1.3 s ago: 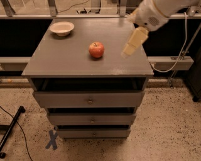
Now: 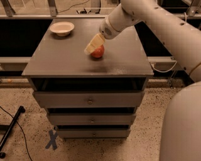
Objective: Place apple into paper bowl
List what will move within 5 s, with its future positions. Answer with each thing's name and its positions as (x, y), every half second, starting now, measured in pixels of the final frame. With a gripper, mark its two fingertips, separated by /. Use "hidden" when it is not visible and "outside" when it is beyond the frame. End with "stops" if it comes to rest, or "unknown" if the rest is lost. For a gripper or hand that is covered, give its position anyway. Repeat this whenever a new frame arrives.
red apple: (96, 50) (97, 50) (97, 51) (103, 49) (114, 42) (116, 34) (104, 25) (94, 20) (88, 23) (83, 26) (82, 25)
robot gripper: (86, 52)/(98, 29) (86, 54)/(96, 36) (87, 50)/(93, 40) (89, 43)/(90, 40) (92, 39)/(91, 36) (96, 38)/(97, 32) (101, 38)/(108, 22) (103, 38)/(115, 16) (100, 38)/(112, 17) (94, 36)/(106, 17) (84, 34)/(95, 17)

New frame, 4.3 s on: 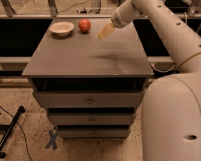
red apple: (84, 25) (82, 25) (81, 25) (81, 25) (80, 25) (80, 25) (80, 25) (78, 25) (77, 26) (75, 26) (75, 26)
white paper bowl: (62, 29) (62, 29) (62, 29) (62, 29) (62, 29) (62, 29) (62, 29) (60, 28) (59, 28) stops
robot gripper: (98, 38)/(110, 18) (87, 34)/(99, 17) (78, 32)/(88, 18) (75, 33)/(85, 19) (72, 33)/(81, 19) (70, 34)/(79, 20) (69, 35)/(78, 21) (70, 33)/(77, 22) (70, 31)/(76, 22) stops

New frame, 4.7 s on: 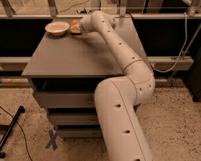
red apple: (75, 26) (75, 26) (74, 23) (72, 19) (68, 17) (62, 18) (58, 20) (57, 22) (56, 24) (55, 25) (53, 26)
robot gripper: (70, 30)/(75, 23) (70, 30)/(75, 23) (69, 27)/(74, 20) (67, 24)/(72, 17) (63, 21)/(68, 14) (57, 22)/(62, 15) (54, 25)/(58, 18) (52, 26)/(57, 19) (50, 29)/(57, 19) (49, 31)/(57, 17) (49, 30)/(58, 16)

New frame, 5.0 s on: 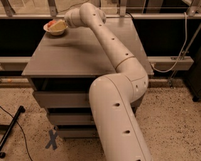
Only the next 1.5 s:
robot gripper: (49, 30)/(58, 16) (61, 27)/(70, 14) (72, 24)/(81, 12) (79, 22)/(89, 10)

